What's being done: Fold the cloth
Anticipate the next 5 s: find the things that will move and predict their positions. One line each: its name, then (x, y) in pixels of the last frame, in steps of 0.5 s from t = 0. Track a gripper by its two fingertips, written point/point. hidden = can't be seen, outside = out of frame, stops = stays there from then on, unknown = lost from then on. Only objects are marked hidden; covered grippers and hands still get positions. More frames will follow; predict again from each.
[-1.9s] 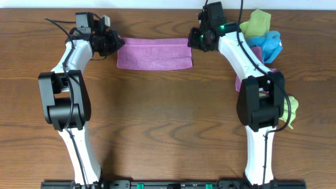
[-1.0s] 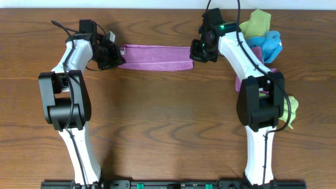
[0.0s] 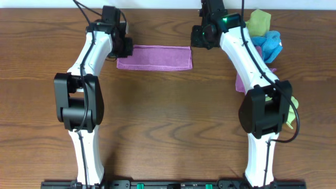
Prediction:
purple cloth with white tag: (154, 58) (154, 58) (154, 58) (154, 58) (155, 58) (155, 59) (156, 58) (162, 58) stops
robot's left gripper: (127, 52)/(127, 52) (126, 55)/(127, 55) (128, 58)/(128, 58) (128, 59)/(128, 59) (128, 59)/(128, 59) (128, 60)/(128, 60) (132, 61)/(132, 61) (152, 62)/(153, 62) (146, 37)/(146, 37) (105, 40)/(105, 40) (104, 38)/(105, 38)
robot's right gripper: (197, 41)/(197, 41) (199, 43)/(199, 43) (193, 43)/(212, 44) (188, 51)/(201, 58) (180, 53)/(194, 58) (181, 58)/(183, 59) (182, 53)/(182, 53) (166, 54)/(166, 54) (166, 54)/(166, 54) (162, 51)/(162, 51) (139, 57)/(153, 53)

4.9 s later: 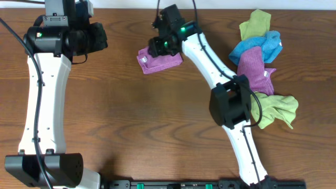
purple cloth with white tag: (160, 59) (160, 59) (161, 56) (161, 56) (161, 56) (161, 56) (161, 56) (161, 56) (155, 52) (123, 32) (91, 13)
robot's left gripper: (104, 38)/(105, 38) (98, 39)/(101, 38) (120, 55)/(136, 49) (136, 60)/(152, 53) (134, 61)/(151, 55) (138, 61)/(152, 53) (144, 62)/(159, 54) (145, 63)/(157, 56) (152, 58)/(153, 58) outside (76, 1)/(76, 1)
robot's right gripper: (147, 53)/(159, 50) (147, 55)/(160, 54) (180, 43)/(180, 43) (188, 44)/(188, 44) (187, 50)/(187, 50) (184, 51)/(184, 51) (175, 53)/(175, 53) (174, 53)/(174, 53) (176, 55)/(176, 55) (196, 40)/(196, 40) (197, 41)/(197, 41)

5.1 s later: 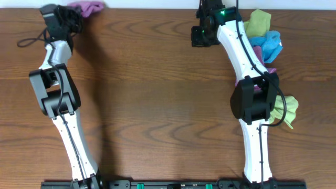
purple cloth with white tag: (85, 9) (83, 10) (78, 14) (79, 18) stops
robot's left gripper: (79, 6)/(79, 6) (74, 6)/(74, 6) (76, 21)/(70, 3) (80, 32)/(77, 11) (55, 31)/(61, 8) (66, 40)/(66, 39) (94, 42)/(94, 41) (91, 96)/(92, 95) (81, 102)/(109, 94) (80, 119)/(109, 112) (66, 112)/(94, 102)
robot's right gripper: (197, 43)/(197, 43) (197, 48)/(197, 48) (188, 50)/(197, 49) (187, 51)/(199, 50) (186, 51)/(198, 51) (208, 29)/(208, 29) (243, 41)/(243, 41) (245, 94)/(245, 94) (225, 100)/(254, 97) (225, 115)/(254, 113) (226, 120)/(254, 118)

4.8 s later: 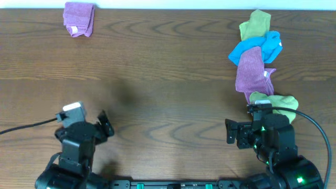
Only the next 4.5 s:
robot's left gripper: (77, 123)/(105, 115) (70, 118)/(98, 110) (77, 122)/(102, 116) (79, 122)/(105, 116) stops
robot's right gripper: (226, 120)/(254, 117) (226, 121)/(254, 118) (226, 121)/(255, 118) (226, 121)/(254, 118) (226, 121)/(254, 118) (240, 128)/(271, 125) (237, 132)/(266, 129) (235, 133)/(263, 130) stops

